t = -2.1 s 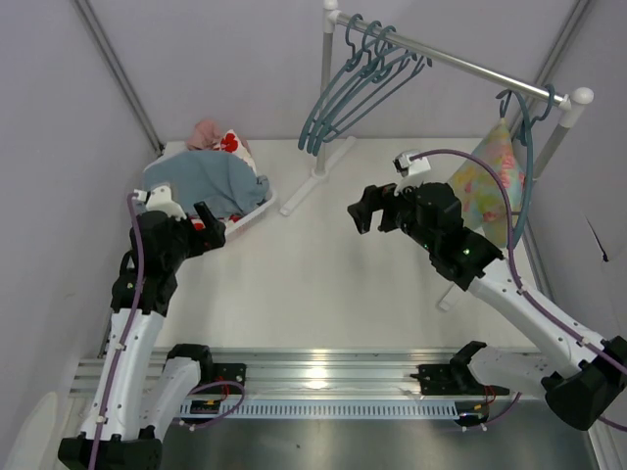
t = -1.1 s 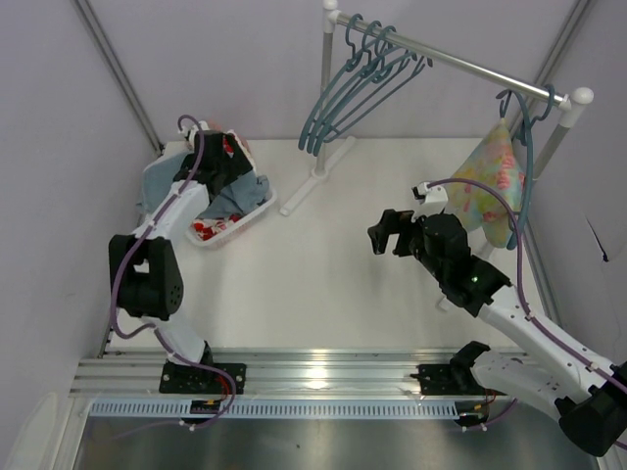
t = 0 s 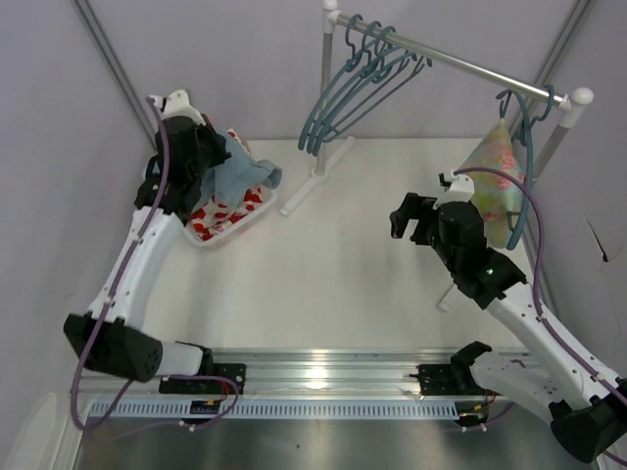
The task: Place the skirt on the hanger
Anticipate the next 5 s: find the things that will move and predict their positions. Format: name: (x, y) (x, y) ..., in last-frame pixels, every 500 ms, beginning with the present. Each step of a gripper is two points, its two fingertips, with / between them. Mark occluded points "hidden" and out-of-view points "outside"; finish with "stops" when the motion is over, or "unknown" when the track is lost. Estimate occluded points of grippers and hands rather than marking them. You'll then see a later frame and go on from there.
blue denim skirt: (227, 173) (279, 205) (289, 245) (304, 258) (319, 271) (329, 279) (329, 279) (328, 275) (328, 270) stops
robot's left gripper: (224, 138)/(224, 138) (239, 161)/(239, 161) (298, 206)/(298, 206) (334, 251)/(335, 251) (277, 255)/(309, 251) (279, 258)/(303, 250) (289, 257)/(297, 254) (280, 224)/(280, 224) (247, 223)/(281, 220) (277, 290)/(307, 287) (284, 316)/(300, 312)
robot's right gripper: (393, 214)/(428, 216) (414, 205)/(448, 211) (398, 220)/(430, 223) (391, 231)/(422, 233) (372, 244)/(402, 244) (361, 264)/(388, 268) (361, 267)/(366, 267) (375, 248)/(375, 248) (364, 248)/(389, 250) (367, 255)/(394, 256) (385, 277)/(412, 281)

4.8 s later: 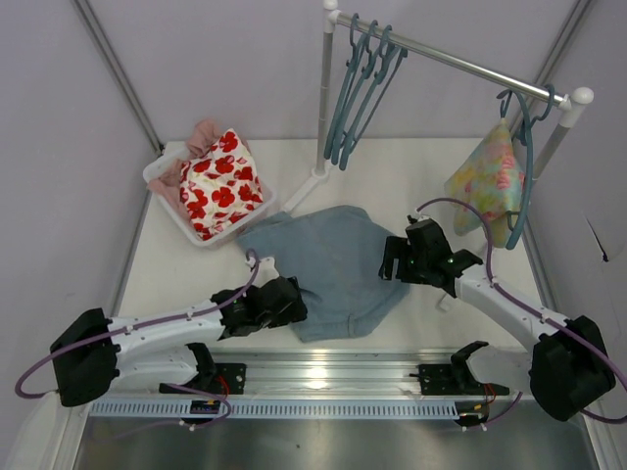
blue denim skirt: (330, 269) (328, 268) (324, 270) (334, 282) (337, 289) (337, 289) (336, 284) (334, 268) (320, 244) (324, 236) (329, 243)
robot's left gripper: (278, 315)/(305, 309) (283, 306)/(283, 306) (272, 295)/(272, 295) (262, 317)/(278, 315) (247, 278)/(278, 268) (247, 260)/(271, 252) (262, 250)/(262, 250) (268, 208)/(268, 208) (236, 207)/(236, 207) (211, 188)/(211, 188) (206, 209)/(206, 209)
robot's right gripper: (381, 272)/(407, 275) (387, 279)/(410, 283) (388, 252)/(388, 252) (393, 265)/(414, 268) (376, 266)/(403, 269) (388, 250)/(413, 256) (402, 248)/(403, 249) (394, 216)/(394, 216) (394, 200)/(394, 200) (408, 178)/(408, 178) (426, 204)/(426, 204)

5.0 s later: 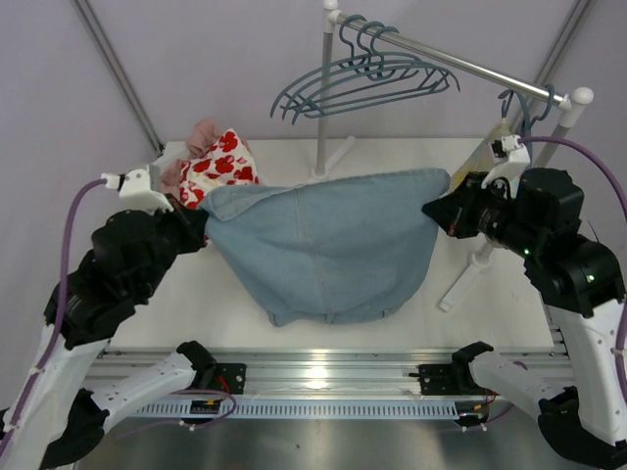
blue denim skirt: (329, 245) (343, 288) (345, 272) (341, 267) stops
robot's left gripper: (204, 211)/(204, 211) (267, 220)/(267, 220) (296, 204)/(296, 204) (264, 198)/(295, 194) (249, 254)/(280, 248) (230, 246)/(257, 235) (206, 247)/(229, 232) (202, 250)/(224, 234) stops
robot's right gripper: (427, 205)/(427, 205) (404, 229)/(404, 229) (389, 207)/(389, 207) (375, 205)/(403, 207) (360, 205)/(390, 204) (332, 224)/(353, 223) (330, 217)/(348, 217) (331, 210)/(341, 210) (339, 209)/(339, 209) (339, 201)/(339, 201) (322, 210)/(332, 209)

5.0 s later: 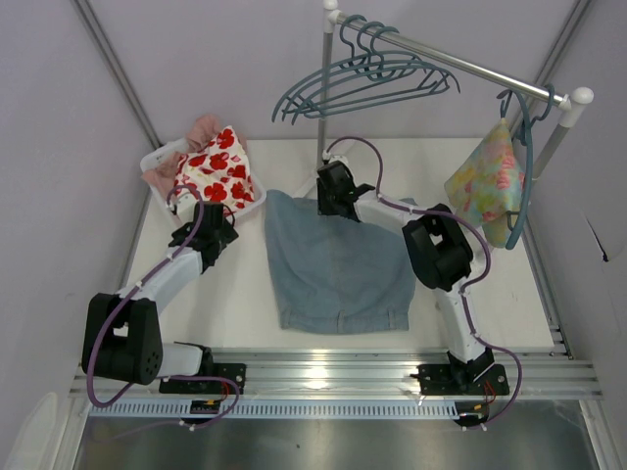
blue denim skirt: (342, 263) (342, 263) (342, 263) (342, 263) (342, 263) (342, 263) (345, 261) (351, 257) stops
robot's left gripper: (202, 250)/(225, 233) (202, 251)/(225, 235) (201, 252)/(224, 235) (203, 253)/(227, 237) (204, 252)/(229, 235) (204, 252)/(229, 235) (204, 251)/(229, 235) (203, 249)/(228, 232) (229, 242)/(257, 231) (269, 283)/(298, 281) (280, 291)/(285, 290)
robot's right gripper: (323, 209)/(333, 208) (330, 213)/(331, 213) (331, 209)/(331, 209) (328, 199)/(337, 198) (317, 208)/(329, 206) (323, 207)/(327, 206) (329, 205)/(329, 205) (343, 200)/(343, 200) (353, 194)/(354, 194) (367, 225)/(382, 226) (394, 281)/(410, 283)

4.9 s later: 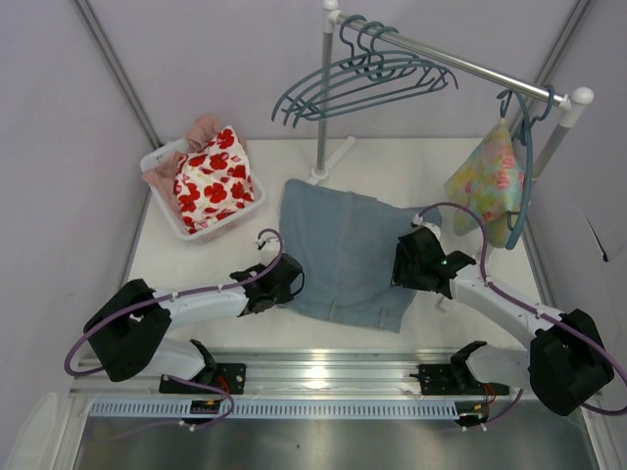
blue denim skirt: (352, 255) (339, 269) (336, 273) (336, 273) (336, 273) (336, 273) (336, 272) (337, 267) stops
white laundry basket with clothes: (203, 184) (203, 184) (203, 184) (203, 184) (203, 184) (199, 180) (195, 177) stops
robot's left gripper: (279, 291)/(286, 290) (277, 315)/(278, 315) (253, 305)/(279, 302) (258, 241)/(277, 236) (266, 224)/(271, 222) (267, 221)/(270, 220) (262, 222)/(265, 221) (261, 214)/(265, 213) (269, 203)/(292, 199) (229, 264)/(252, 253) (236, 248)/(255, 238)
robot's right gripper: (394, 279)/(410, 282) (396, 289)/(412, 291) (397, 286)/(410, 288) (410, 289)/(412, 290) (401, 273)/(409, 275) (371, 233)/(371, 233) (381, 229)/(381, 229) (376, 215)/(376, 215) (360, 197)/(375, 197) (306, 287)/(325, 277) (277, 321)/(295, 308)

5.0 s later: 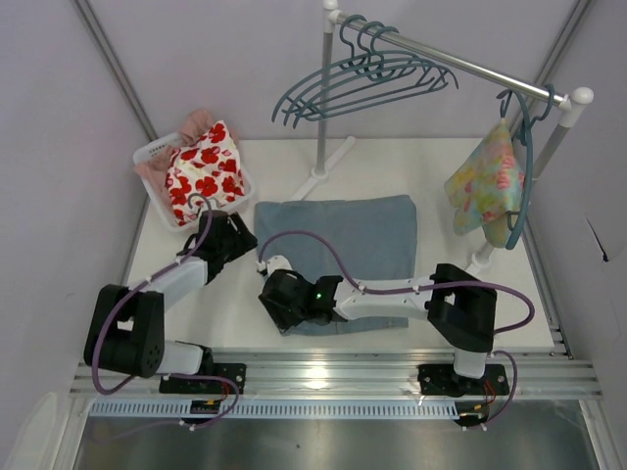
blue denim skirt: (337, 263) (337, 263) (337, 263) (342, 264) (343, 263) (344, 264) (346, 264) (347, 264) (349, 265) (337, 266) (325, 270)
robot's left gripper: (236, 250)/(254, 239) (241, 242)/(259, 232) (245, 233)/(261, 225) (251, 230)/(258, 226) (254, 226)/(254, 226) (236, 196)/(236, 196) (258, 186)/(258, 186) (314, 186)/(314, 186) (332, 185)/(332, 185) (261, 193)/(261, 193) (264, 180)/(264, 180)
robot's right gripper: (278, 320)/(295, 307) (279, 328)/(293, 316) (289, 325)/(289, 325) (298, 327)/(298, 327) (300, 324)/(300, 324) (294, 316)/(294, 316) (317, 297)/(317, 297) (355, 305)/(355, 305) (363, 309)/(363, 309) (312, 314)/(312, 314) (299, 304)/(299, 304)

